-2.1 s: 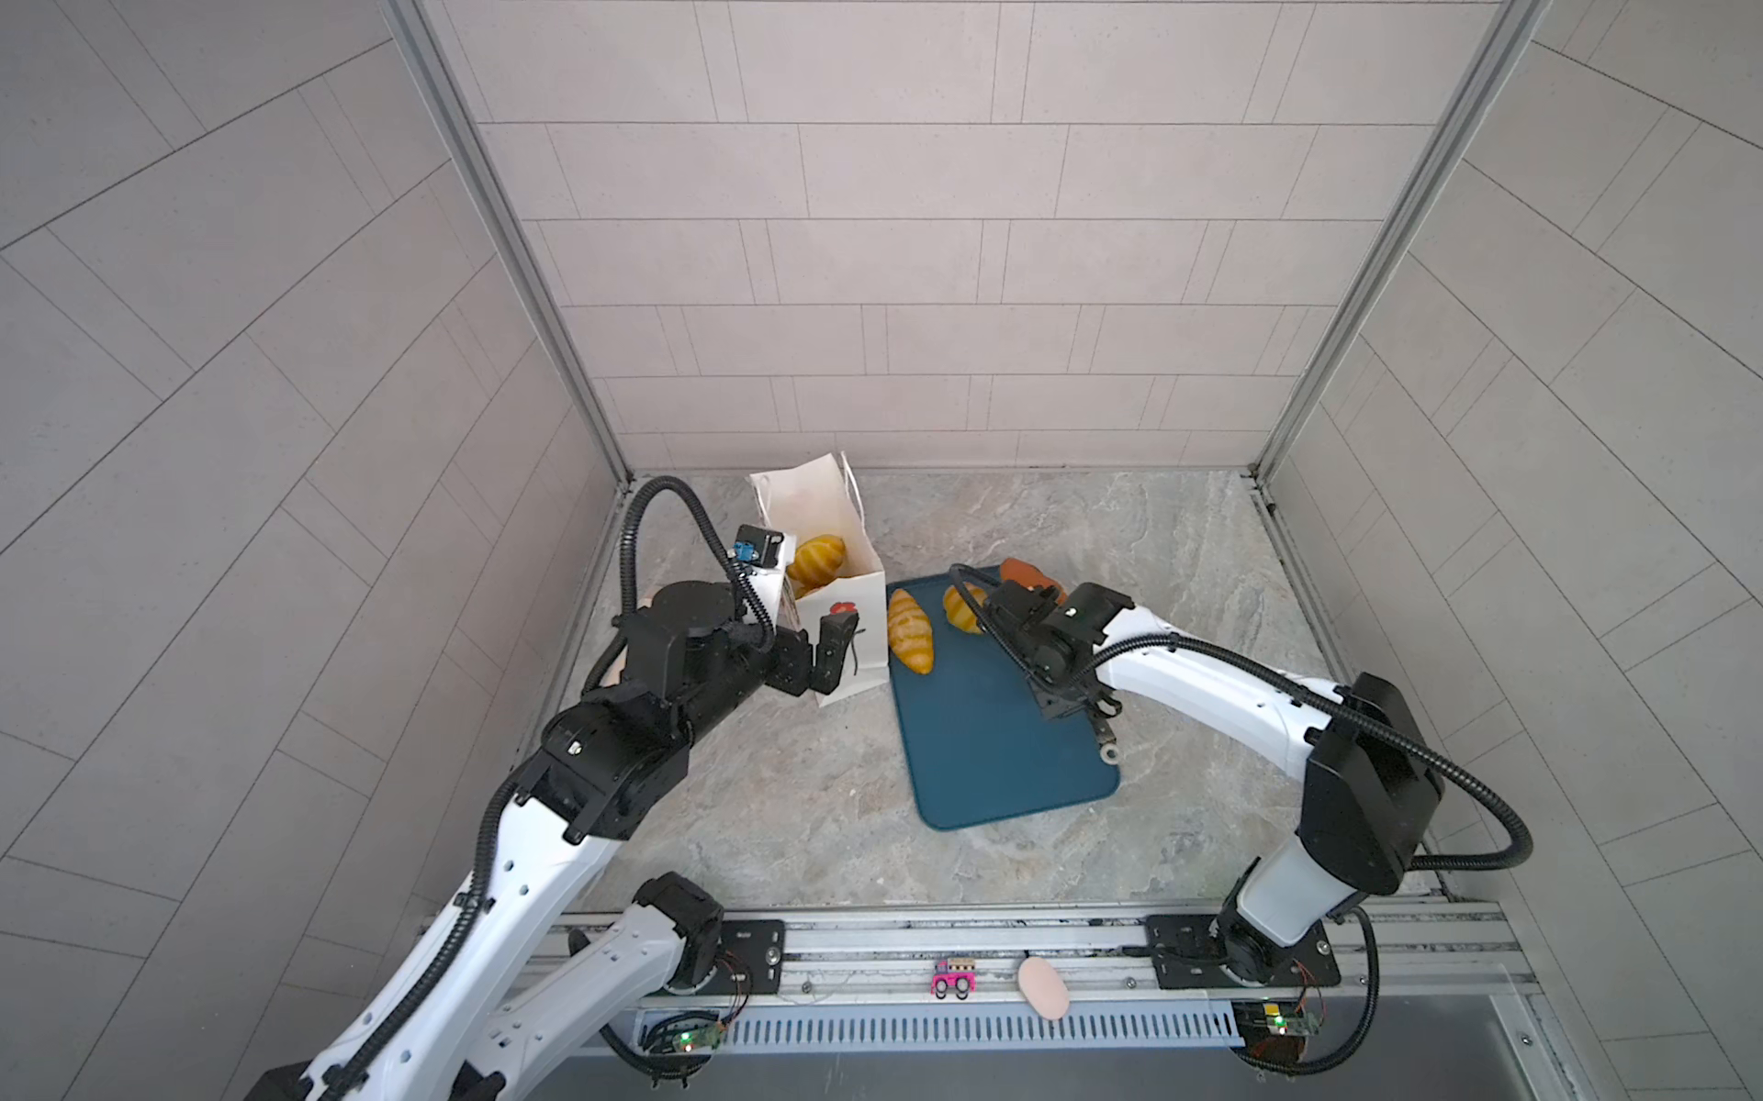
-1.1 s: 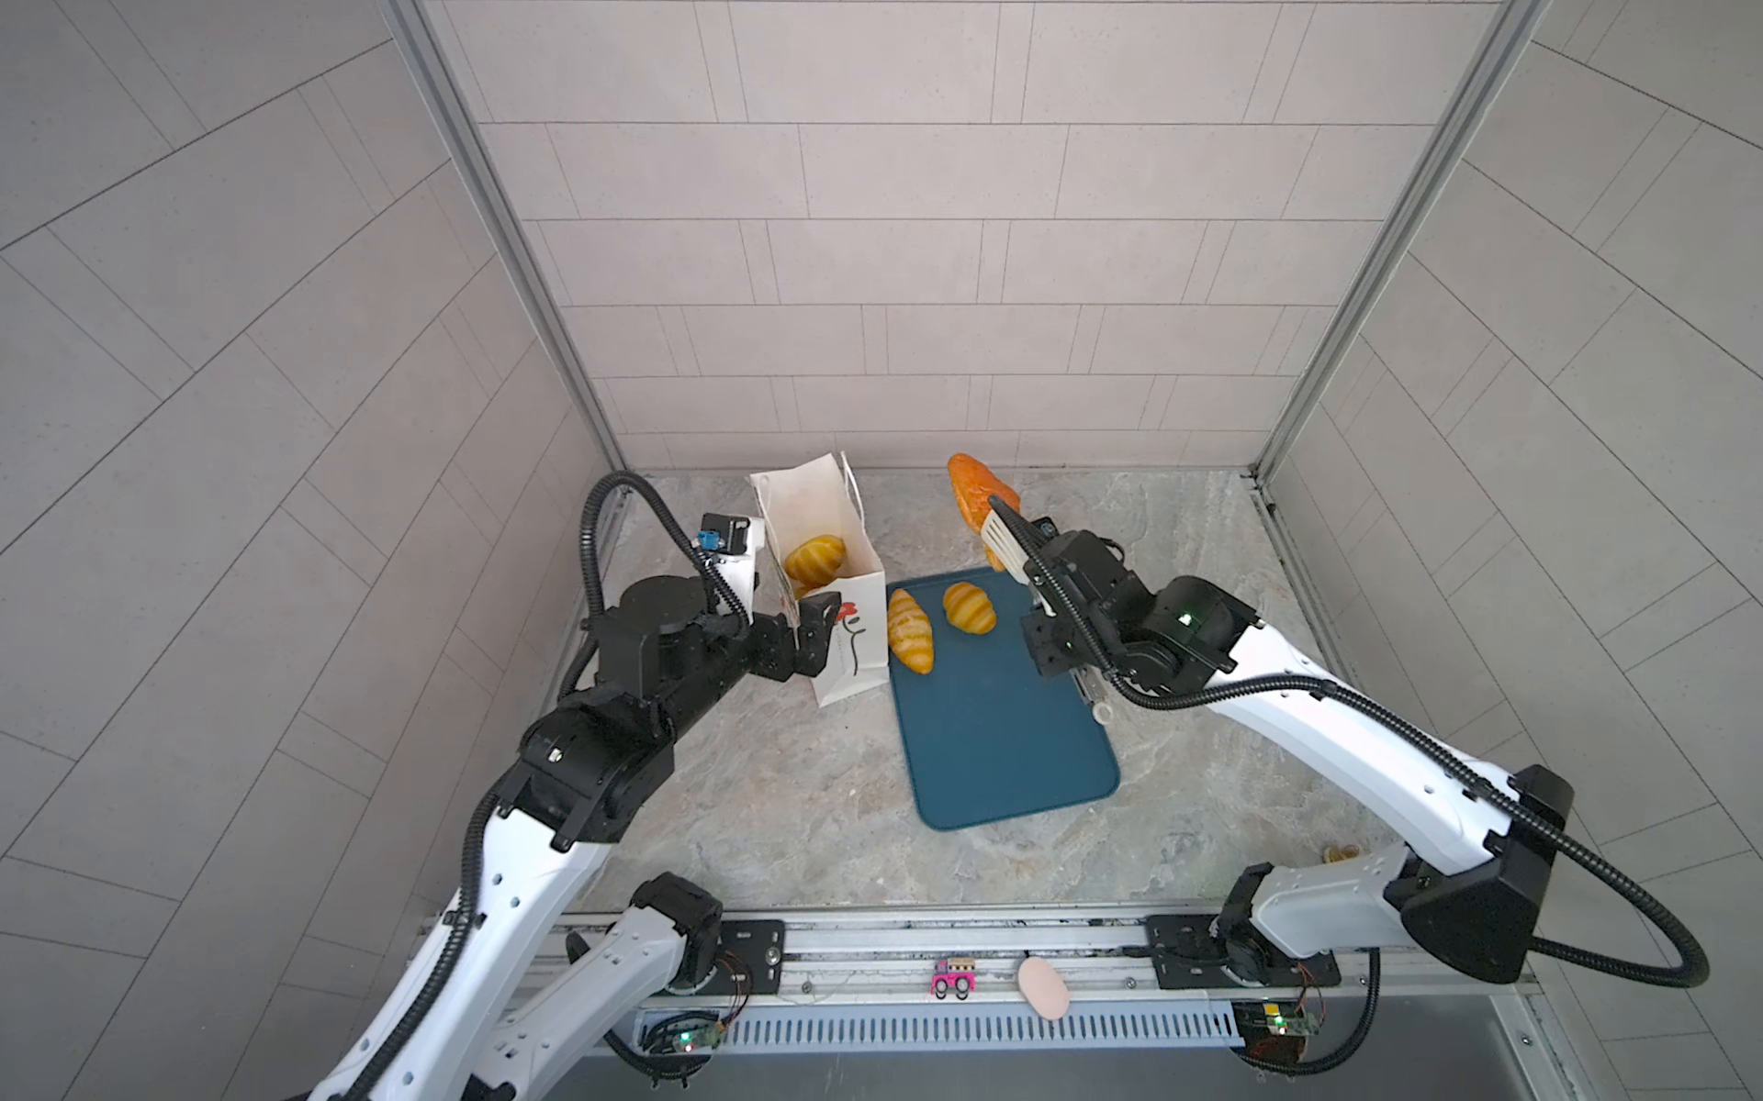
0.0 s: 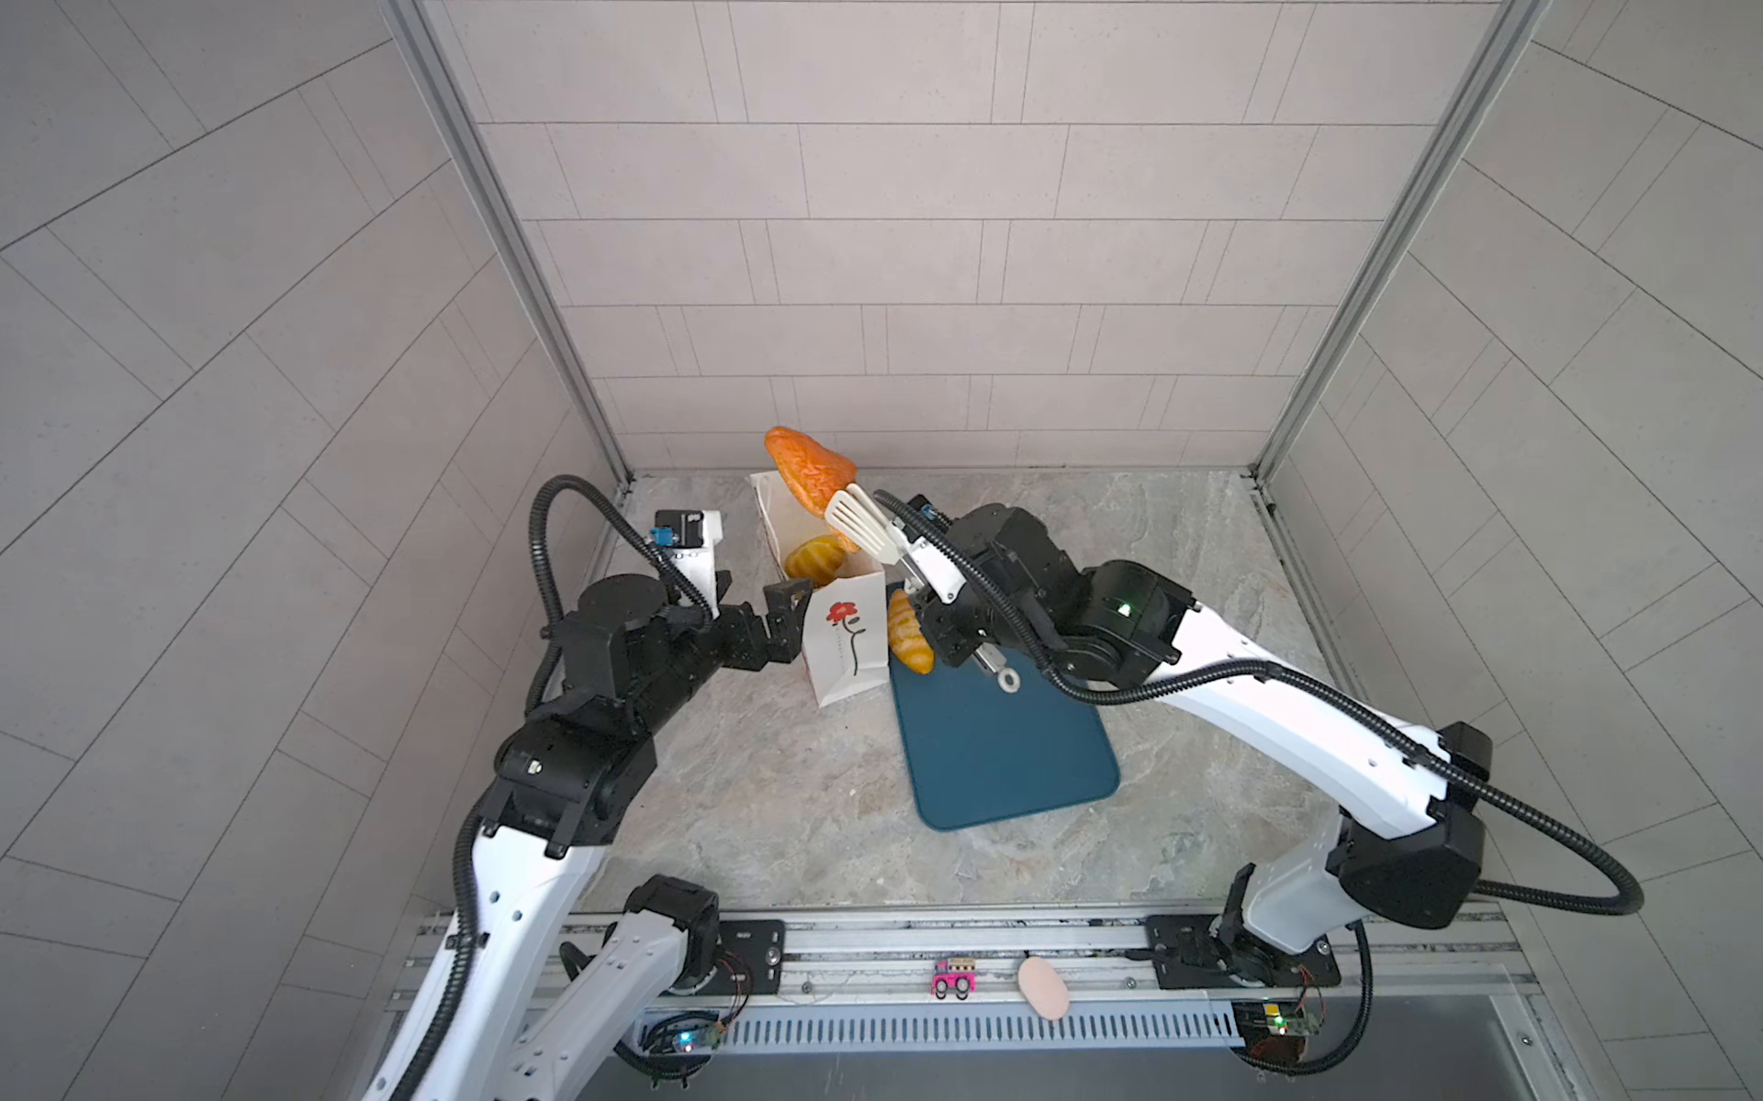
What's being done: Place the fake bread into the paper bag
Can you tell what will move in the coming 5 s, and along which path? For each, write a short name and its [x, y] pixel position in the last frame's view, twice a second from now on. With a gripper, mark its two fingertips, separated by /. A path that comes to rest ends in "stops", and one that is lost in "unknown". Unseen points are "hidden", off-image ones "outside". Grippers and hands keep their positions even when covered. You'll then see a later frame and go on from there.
orange bread loaf: [815, 473] [796, 476] [787, 476] [787, 480] [800, 490] [812, 513] [821, 571] stops
white-tipped metal tongs: [920, 581] [901, 578] [894, 580] [892, 581] [897, 581] [901, 579] [910, 570] [950, 573] [1033, 586] [1033, 630] [1024, 642]
left gripper: [802, 586]/[768, 573] [793, 592]/[760, 578] [795, 594]/[762, 580] [797, 595]/[764, 581] [798, 596]/[765, 583] [800, 597]/[767, 584] [807, 597]/[774, 584] [821, 598]/[788, 584] [837, 603]/[804, 589] stops
right gripper: [917, 606]/[948, 581] [898, 603]/[928, 578] [893, 605]/[923, 580] [891, 605]/[921, 580] [893, 602]/[924, 577] [895, 598]/[927, 573] [898, 592]/[940, 564] [937, 595]/[981, 568] [1019, 608]/[1063, 586] [1017, 647]/[1058, 625] [1007, 656]/[1049, 634]

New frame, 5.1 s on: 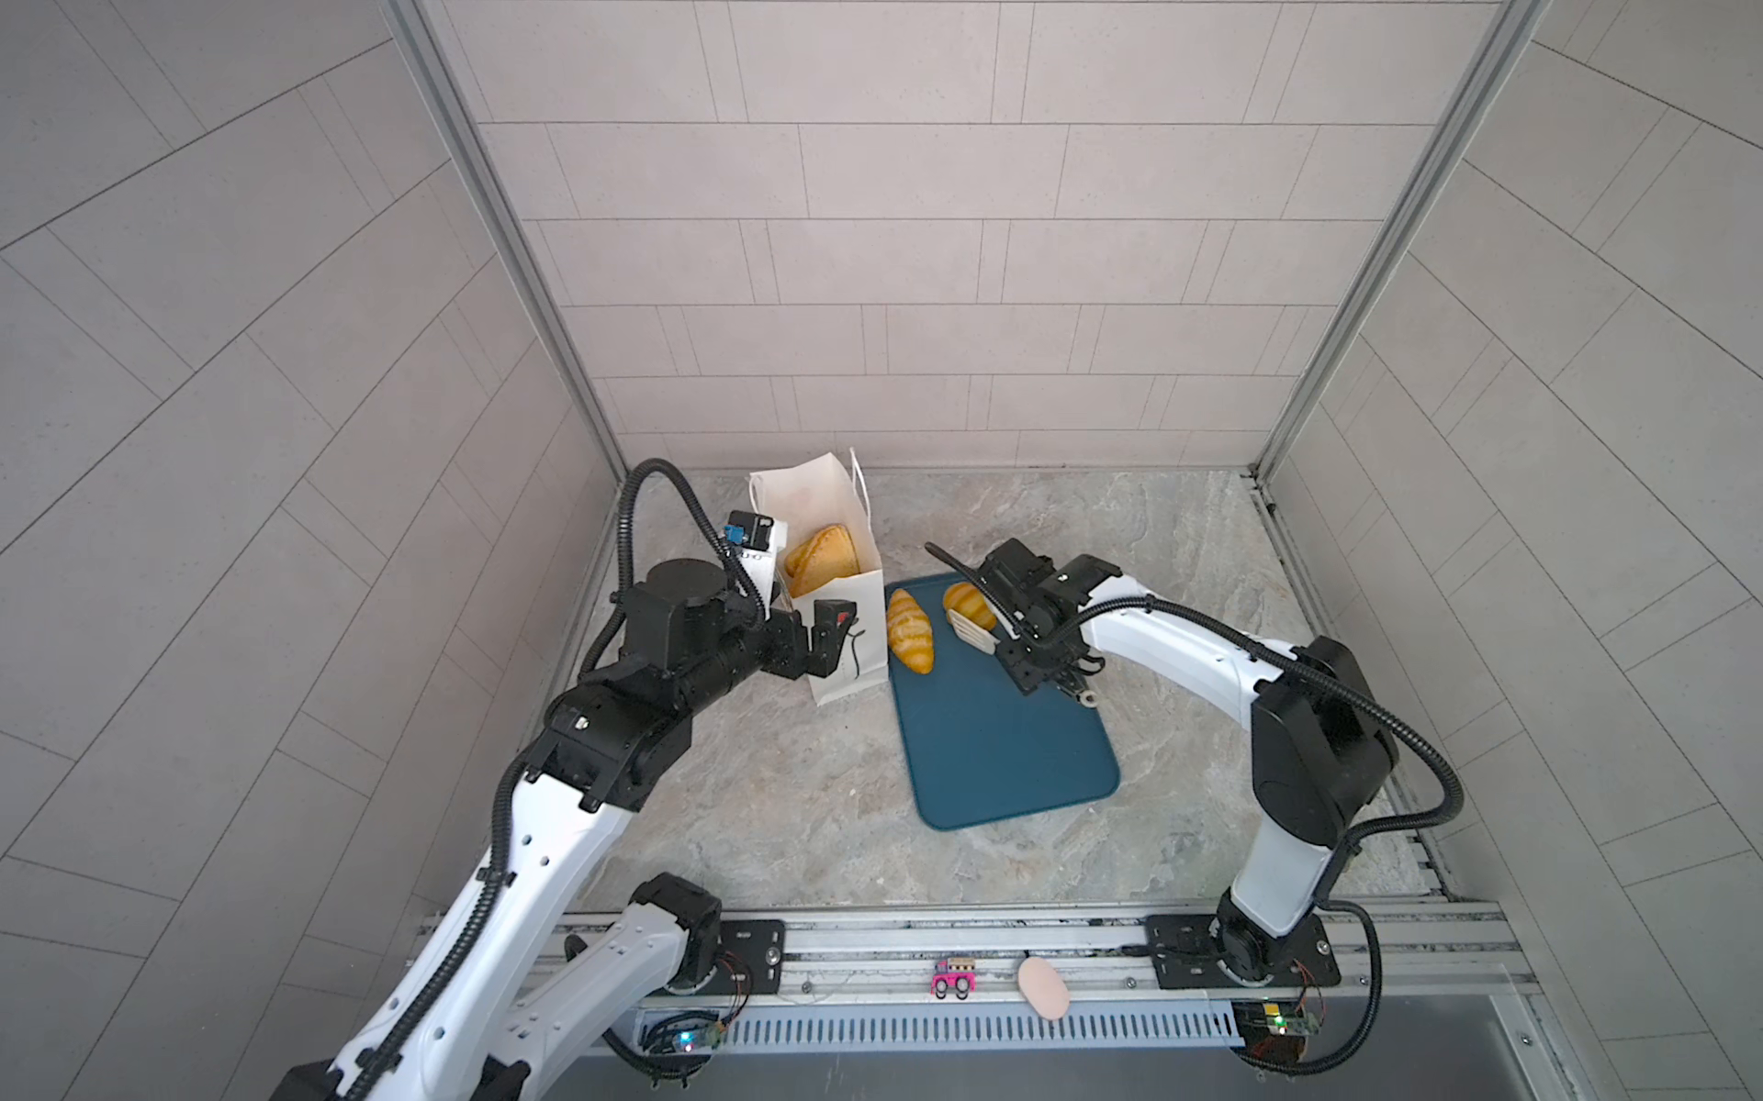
small round striped bun: [967, 606] [967, 606] [968, 606] [972, 606] [984, 596] [991, 566] [960, 523] [900, 492] [844, 487] [812, 500] [821, 518]
white-tipped metal tongs: [1022, 644] [1010, 636] [1008, 635] [1014, 639] [1029, 633] [1041, 614] [1028, 584] [985, 560] [935, 554] [895, 556] [894, 556]
left gripper: [849, 606]/[815, 592] [847, 604]/[814, 590] [846, 602]/[813, 588] [844, 600]/[811, 586] [838, 599]/[805, 585] [833, 596]/[800, 582] [829, 591]/[796, 577] [823, 586]/[790, 572] [807, 582]/[774, 569] stops
right gripper: [1005, 658]/[1047, 636] [993, 650]/[1034, 628] [992, 648]/[1029, 627] [1000, 650]/[1031, 631] [1016, 645]/[1047, 626] [1032, 628]/[1062, 608] [1024, 601]/[1054, 581] [983, 583]/[1014, 560] [934, 578]/[964, 553] [893, 578]/[923, 553] [889, 576]/[922, 550]

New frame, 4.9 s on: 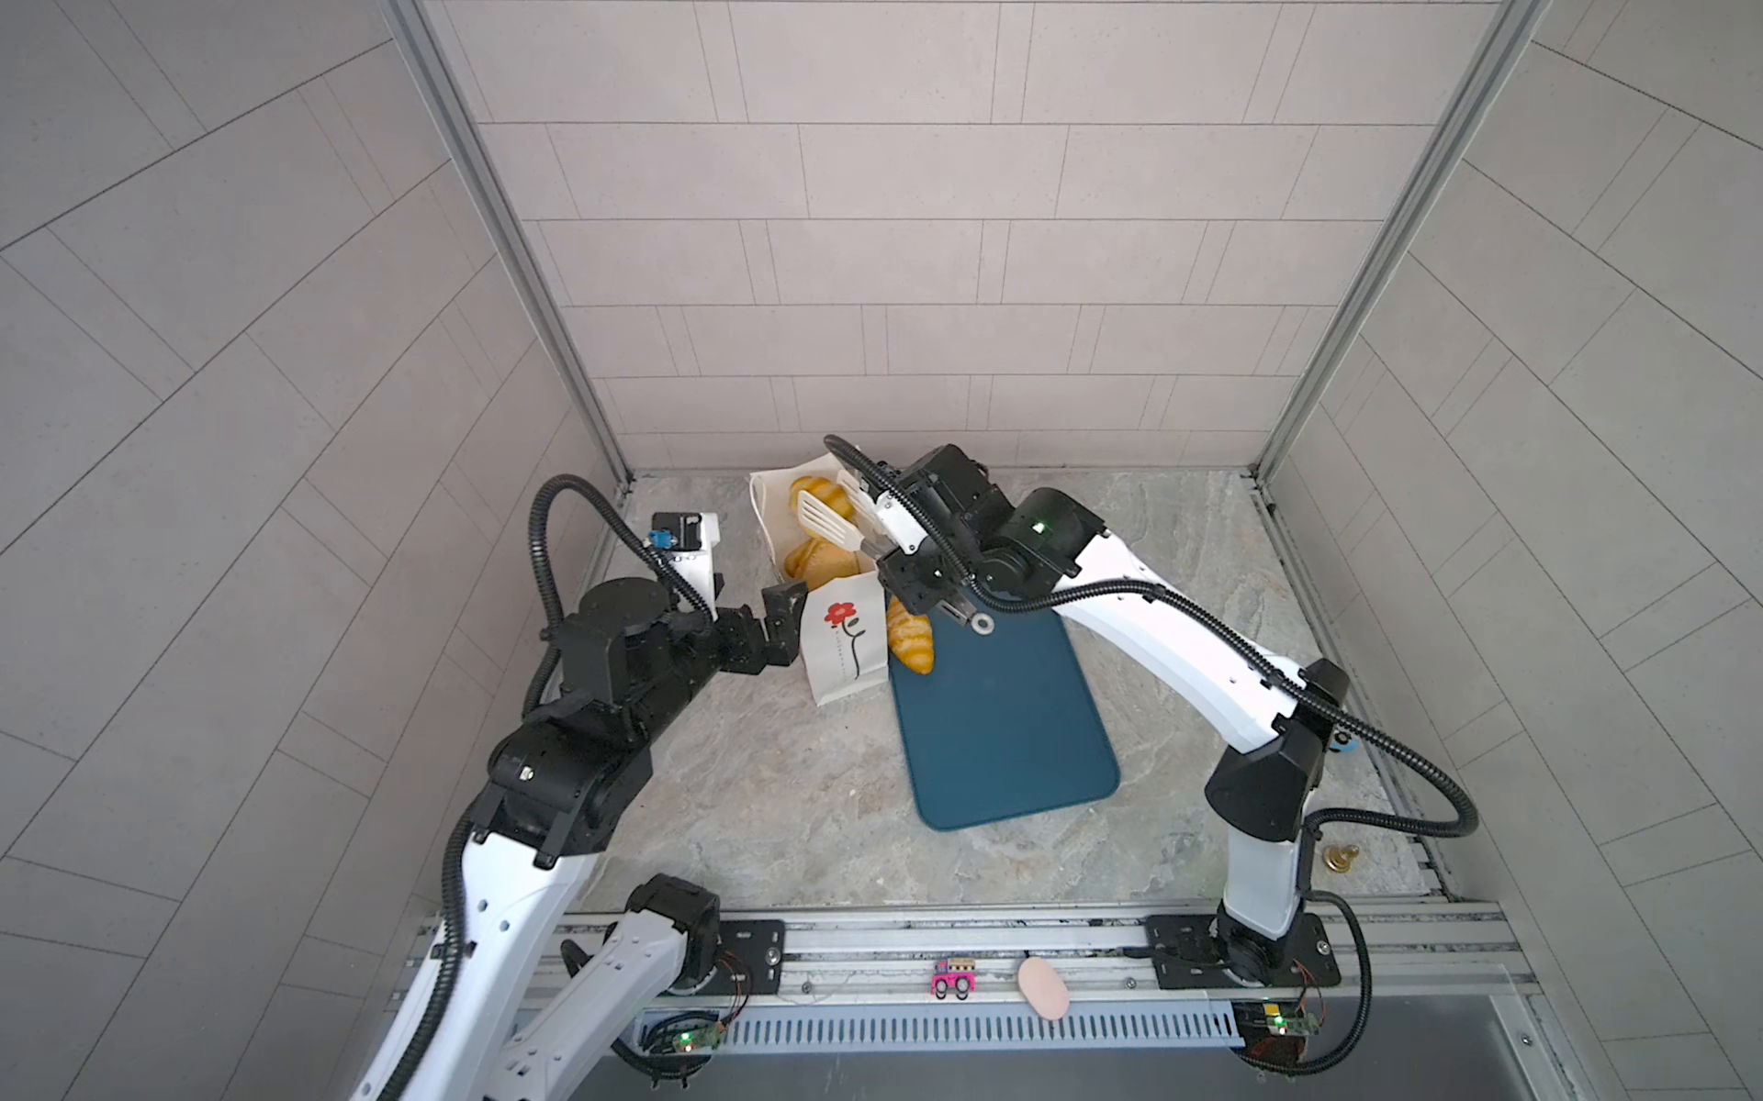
small round striped bun: [821, 506] [824, 564] stops
white-tipped metal tongs: [892, 556] [898, 556] [920, 551] [981, 570] [1003, 625] [972, 655] [964, 662] [956, 669] [960, 674] [978, 679] [1003, 678]
left gripper: [799, 586]/[766, 573] [807, 589]/[774, 575] [824, 589]/[791, 575] [849, 592]/[815, 578] [851, 584]/[818, 570] [837, 581]/[804, 567] stops
right gripper: [890, 575]/[920, 550] [887, 578]/[928, 550] [909, 575]/[953, 548] [967, 597]/[1011, 570] [986, 644]/[1030, 619] [956, 672]/[997, 647] [949, 676]/[987, 654] [942, 681]/[977, 661] [947, 684]/[977, 664] [964, 688]/[994, 668] [990, 687]/[1021, 668]

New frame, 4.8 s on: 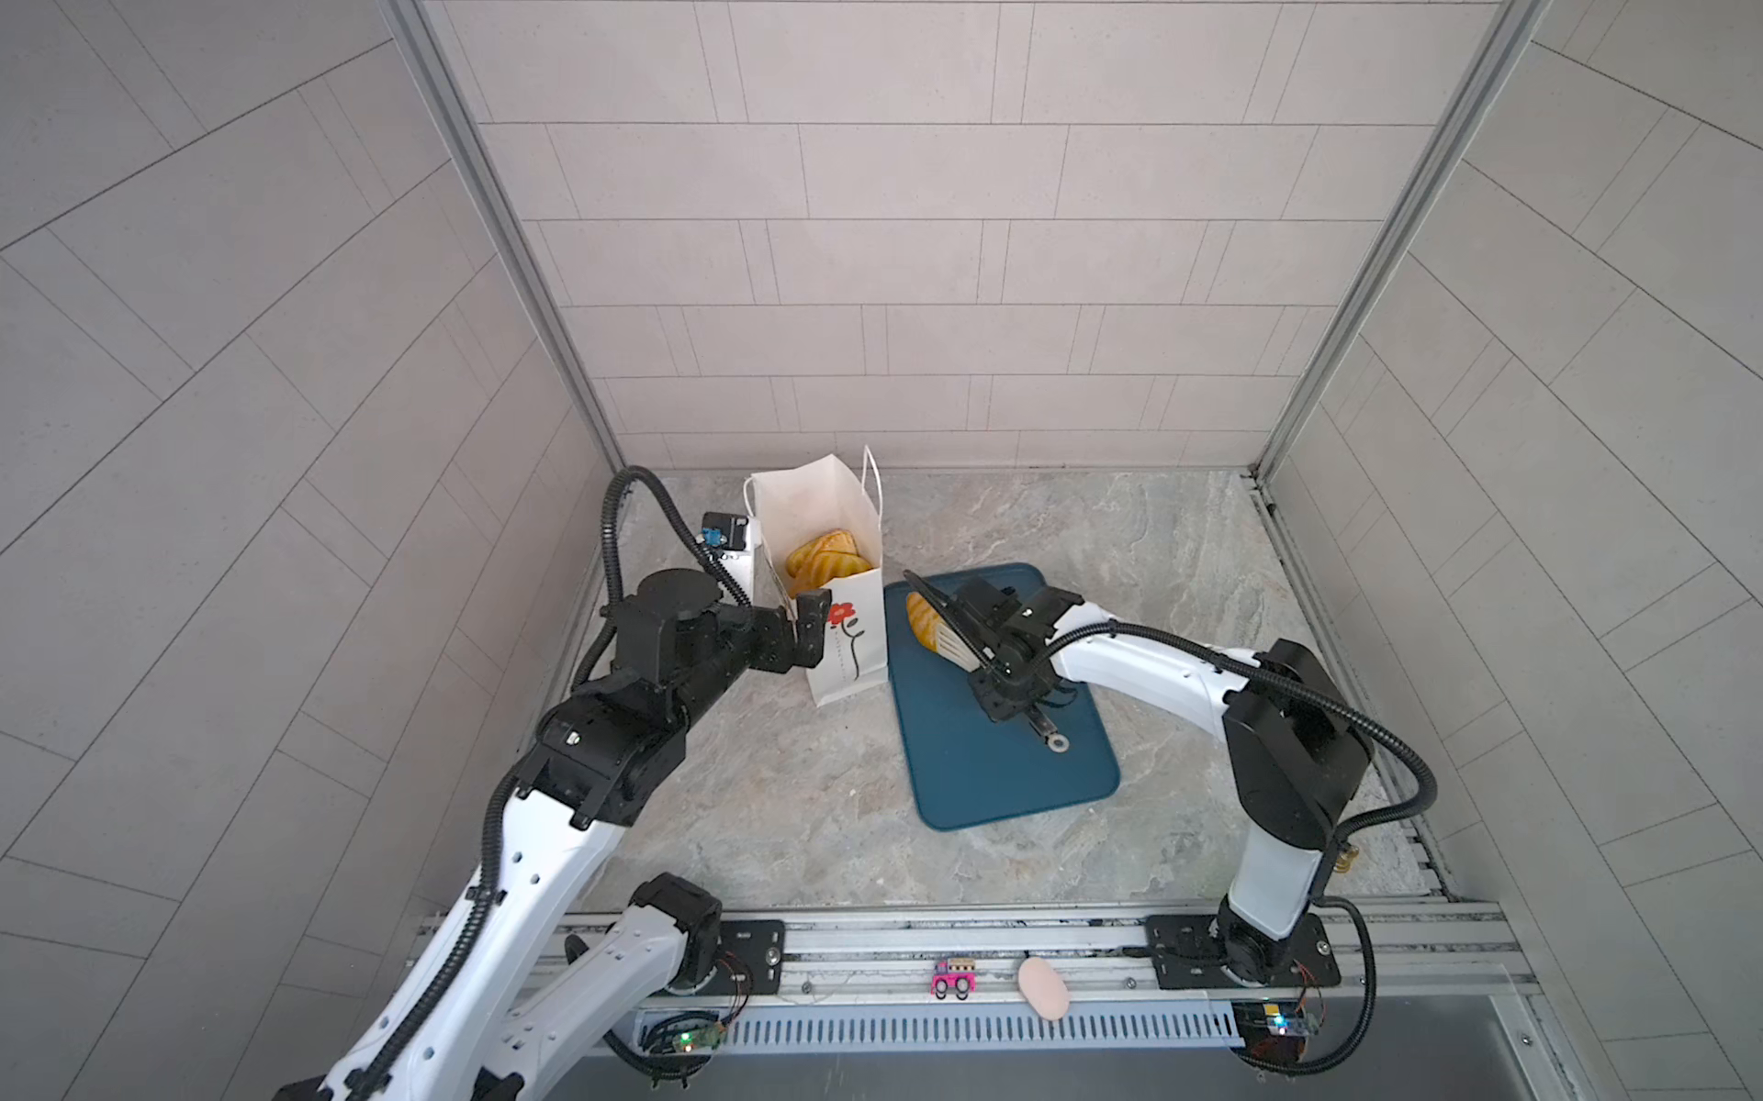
long striped croissant: [931, 622] [948, 600] [953, 548] [944, 495] [906, 470] [863, 439] [817, 463] [807, 487] [814, 515] [824, 556] [829, 560]
white-tipped metal tongs: [995, 683] [1016, 672] [1024, 633] [1021, 592] [997, 573] [965, 552] [926, 558] [910, 569] [908, 574] [911, 570] [923, 565]
left gripper: [824, 592]/[791, 578] [835, 585]/[801, 572] [840, 579]/[807, 565] [836, 570]/[803, 556] [808, 556]/[775, 544] [795, 555]/[762, 544] [783, 558]/[750, 547] stops
right gripper: [981, 691]/[1011, 672] [1005, 682]/[1035, 663] [1014, 648]/[1046, 629] [1013, 613]/[1046, 594] [993, 597]/[1024, 576] [965, 579]/[995, 555] [924, 584]/[954, 559] [906, 591]/[936, 566] [900, 594]/[933, 568] [898, 592]/[938, 565] [909, 590]/[953, 562]

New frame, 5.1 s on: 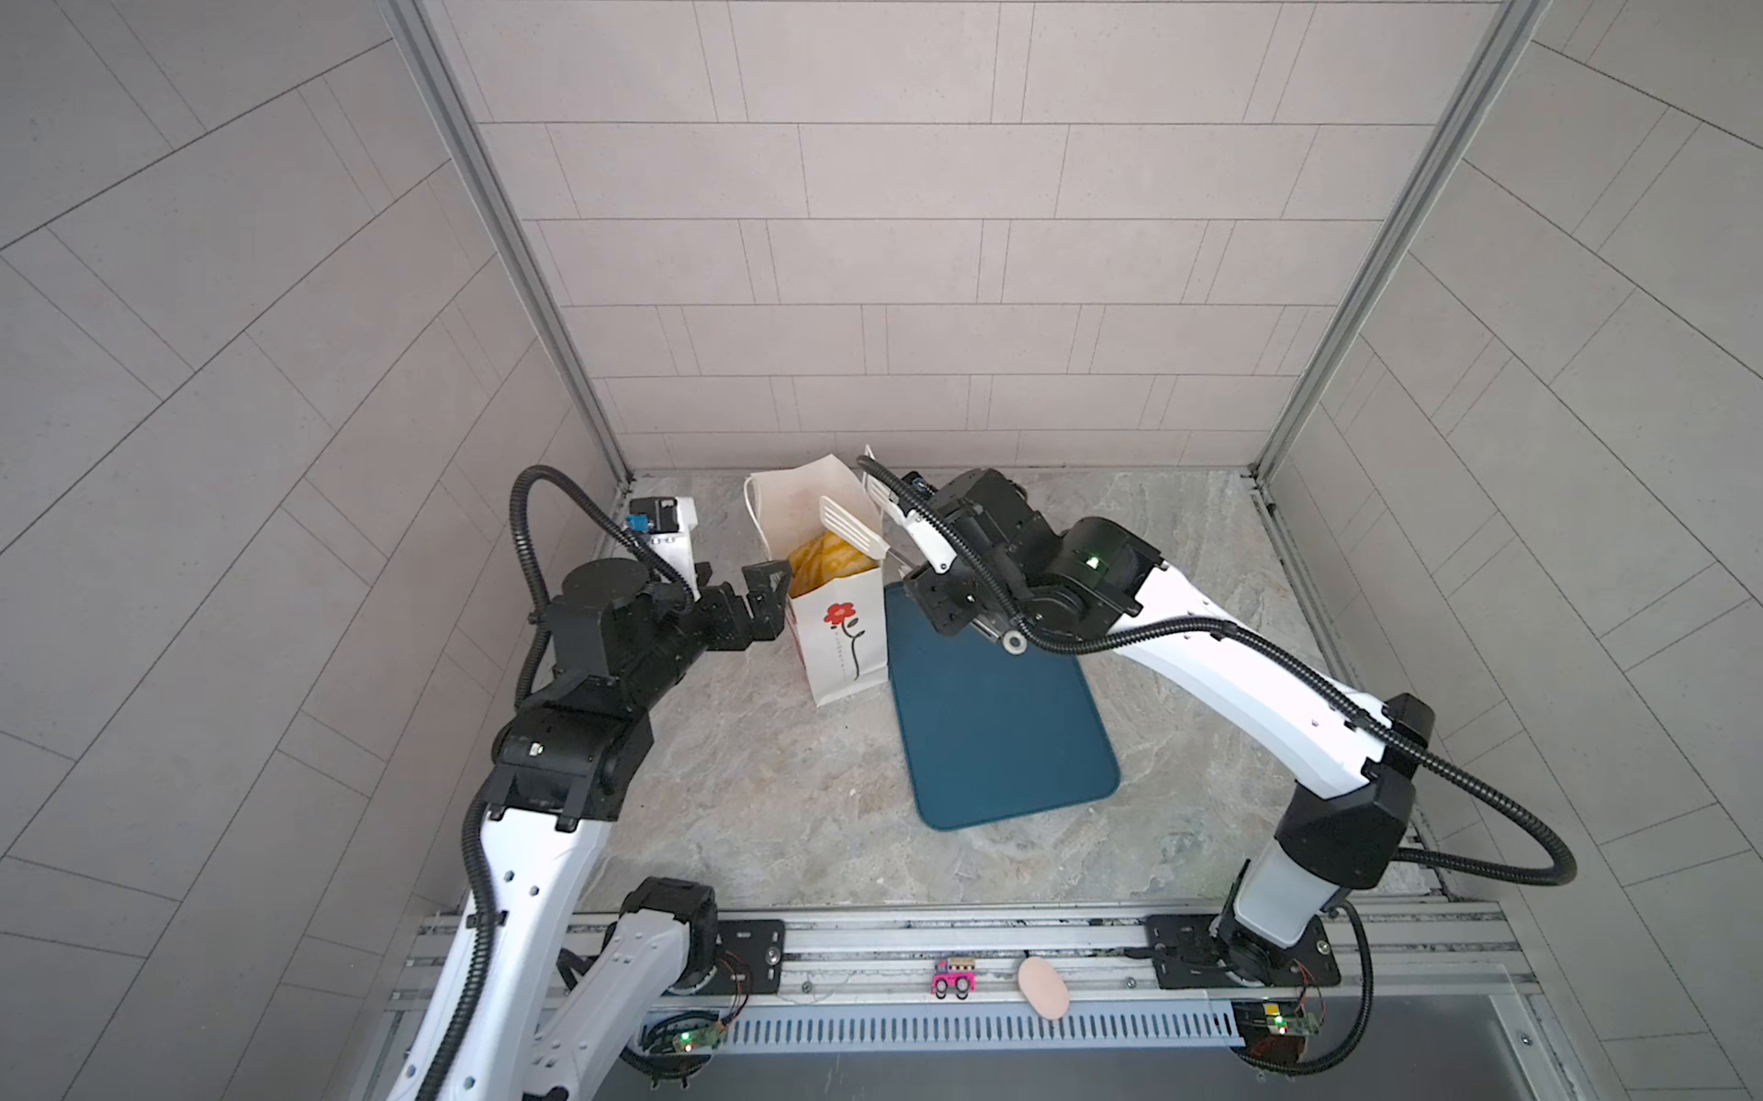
white-tipped metal tongs: [926, 564] [1000, 559] [1088, 567] [1157, 606] [1160, 625] [1145, 622] [1141, 634] stops
left gripper: [780, 564]/[746, 553] [780, 564]/[746, 553] [780, 564]/[746, 553] [777, 567]/[744, 556] [774, 567]/[741, 556] [772, 569]/[739, 558] [771, 572]/[738, 561] [768, 576]/[732, 565] [757, 582]/[712, 574] [708, 602]/[654, 603] [708, 637]/[632, 642]
right gripper: [912, 589]/[956, 562] [989, 589]/[1033, 562] [1074, 595]/[1118, 578] [1135, 619]/[1179, 611] [1140, 636]/[1182, 628] [1128, 631]/[1170, 623] [1124, 640]/[1168, 634] [1118, 641]/[1174, 636] [1114, 641]/[1189, 638] [1133, 641]/[1211, 636] [1151, 632]/[1230, 631]

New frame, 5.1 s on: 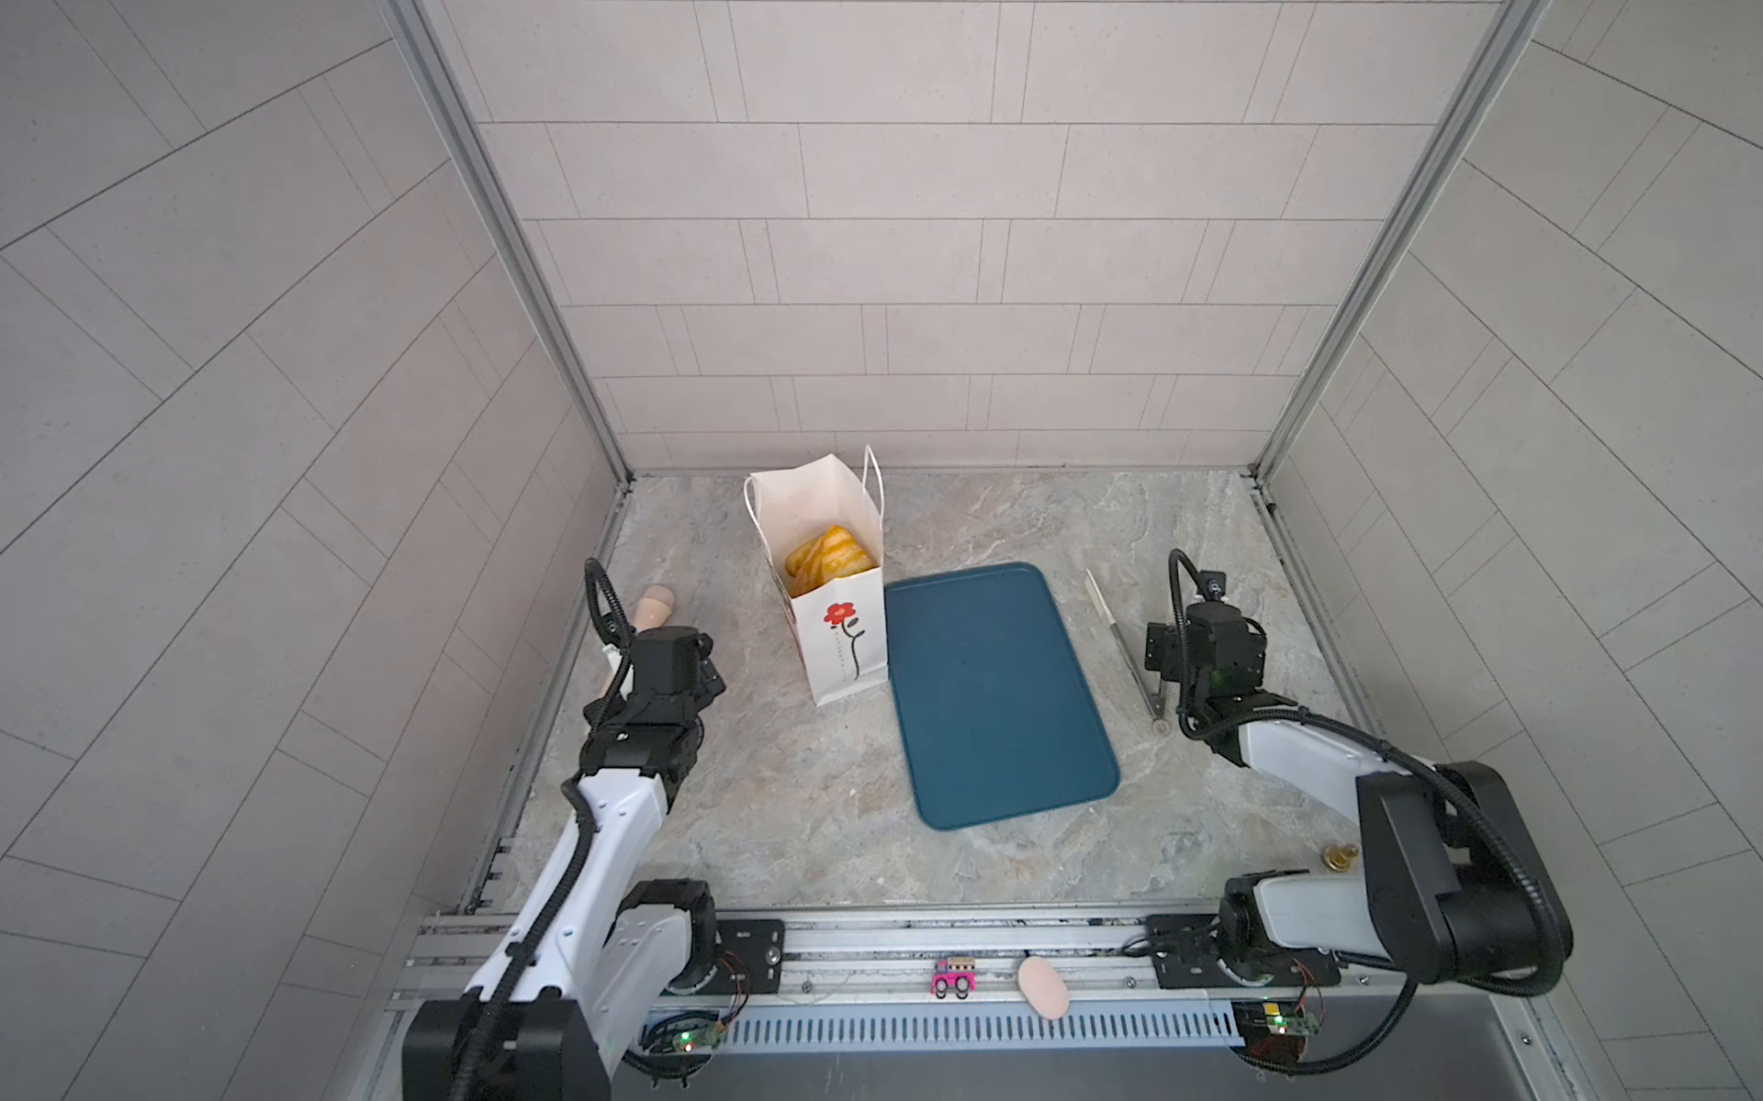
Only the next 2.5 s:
left gripper: [708, 644]/[628, 650] [710, 648]/[616, 670] [723, 633]/[635, 646] [746, 624]/[659, 634] [756, 622]/[673, 628] [759, 614]/[675, 620]

